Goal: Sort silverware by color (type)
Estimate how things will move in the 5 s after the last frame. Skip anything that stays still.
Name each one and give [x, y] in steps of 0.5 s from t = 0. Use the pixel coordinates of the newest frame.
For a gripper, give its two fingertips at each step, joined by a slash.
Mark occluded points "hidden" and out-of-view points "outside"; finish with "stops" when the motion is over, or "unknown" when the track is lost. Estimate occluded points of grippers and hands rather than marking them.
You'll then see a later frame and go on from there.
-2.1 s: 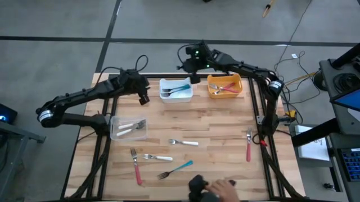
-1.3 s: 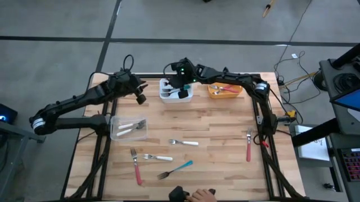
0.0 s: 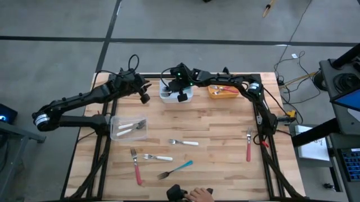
robot's left gripper: [149, 82]/[151, 84] [149, 82]/[151, 84] [149, 82]/[151, 84] [149, 82]/[151, 84] [149, 82]/[151, 84] [149, 82]/[151, 85] [154, 89]/[155, 92] [162, 108]/[163, 111] [165, 117]/[166, 120] [170, 125]/[170, 128] [171, 126]/[171, 129]
robot's right gripper: [170, 88]/[170, 88] [170, 88]/[170, 88] [171, 86]/[171, 86] [172, 85]/[172, 85] [172, 87]/[172, 84] [173, 84]/[174, 82] [175, 110]/[175, 109] [188, 139]/[188, 137] [185, 145]/[185, 145] [187, 145]/[187, 140] [182, 147]/[181, 142]

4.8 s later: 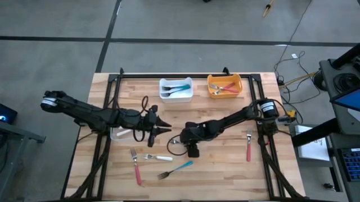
white-handled fork: [184, 143] [184, 143] [184, 143] [183, 141] [183, 142] [183, 142] [183, 142] [182, 141] [183, 140] [184, 136] [186, 126]
robot's left gripper: [171, 127]/[171, 129] [171, 126]/[171, 128] [170, 120]/[170, 123] [168, 123]/[168, 126] [171, 135]/[171, 138] [169, 139]/[169, 142] [167, 139]/[167, 142] [167, 139]/[167, 142] [167, 139]/[167, 141] [172, 134]/[172, 136] [174, 121]/[174, 123]
robot's right gripper: [184, 146]/[184, 141] [180, 145]/[180, 144] [178, 135]/[178, 135] [184, 131]/[184, 131] [186, 138]/[186, 138] [185, 142]/[185, 138] [180, 144]/[180, 139] [178, 143]/[178, 141] [178, 143]/[178, 142] [181, 137]/[181, 136] [183, 125]/[183, 124]

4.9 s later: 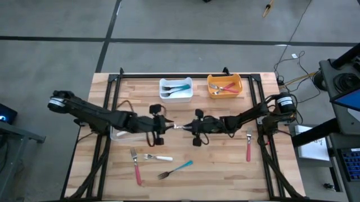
white-handled fork: [186, 128] [183, 120] [182, 117] [180, 114] [180, 113] hidden hidden [171, 138] [170, 139] [170, 139] [173, 138]
robot's left gripper: [174, 122]/[174, 125] [168, 118]/[168, 121] [168, 112]/[169, 115] [174, 109]/[176, 115] [178, 107]/[180, 111] [178, 109]/[178, 109] [173, 114]/[173, 114] [171, 127]/[171, 127] [168, 143]/[168, 143] [166, 147]/[166, 147] [165, 147]/[165, 147]
robot's right gripper: [183, 128]/[183, 127] [182, 120]/[183, 118] [180, 112]/[180, 111] [178, 113]/[179, 111] [178, 114]/[179, 113] [177, 117]/[179, 111] [177, 120]/[180, 112] [181, 115]/[184, 108] [180, 130]/[180, 126] [167, 127]/[167, 127] [173, 127]/[173, 127]

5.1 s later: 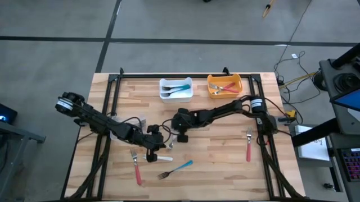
robot's left gripper: [165, 147]/[165, 147] [165, 147]/[165, 147] [166, 147]/[166, 147] [168, 145]/[168, 145] [171, 139]/[171, 139] [168, 143]/[168, 143] [168, 141]/[168, 141] [170, 144]/[170, 144] [171, 132]/[171, 132] [172, 130]/[172, 130] [174, 136]/[175, 138]
robot's right gripper: [176, 127]/[176, 127] [191, 130]/[191, 130] [190, 132]/[190, 132] [185, 138]/[185, 138] [185, 145]/[185, 145] [191, 137]/[191, 137] [190, 133]/[190, 133] [188, 131]/[188, 131] [187, 131]/[187, 131] [191, 122]/[191, 122] [195, 113]/[195, 113]

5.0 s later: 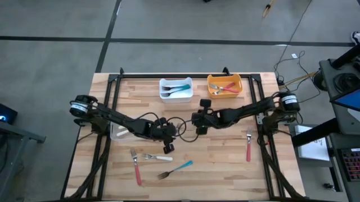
white-handled fork: [174, 135] [174, 135] [174, 135] [174, 134] hidden hidden hidden hidden hidden hidden [128, 128]
robot's left gripper: [174, 136]/[175, 138] [174, 134]/[176, 140] [174, 134]/[176, 138] [176, 134]/[176, 134] [177, 132]/[177, 132] [178, 133]/[178, 134] [177, 131]/[178, 135] [178, 134]/[178, 134] [169, 128]/[169, 128] [132, 126]/[132, 126] [127, 131]/[128, 131]
robot's right gripper: [195, 113]/[195, 113] [205, 96]/[206, 96] [208, 94]/[208, 94] stops

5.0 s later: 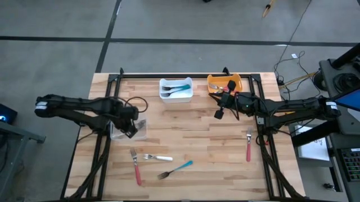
white-handled fork: [128, 128] [128, 129] [128, 131] [130, 131] [131, 133] [132, 135] stops
robot's left gripper: [127, 131]/[128, 131] [128, 133]/[128, 133] [129, 132]/[129, 132] [131, 130]/[131, 131] [130, 130]/[132, 132] [137, 126]/[138, 127] [164, 113]/[164, 116] [167, 113]/[167, 115] [170, 105]/[170, 107] [165, 107]/[165, 109] [162, 107]/[162, 109]
robot's right gripper: [209, 94]/[209, 94] [209, 94]/[209, 94] [209, 94]/[209, 94] [209, 94]/[209, 94] [209, 94]/[209, 94] [209, 94]/[209, 94] [209, 94]/[209, 94] [206, 111]/[206, 111] [231, 136]/[231, 136] [251, 140]/[251, 140] [248, 144]/[253, 141]

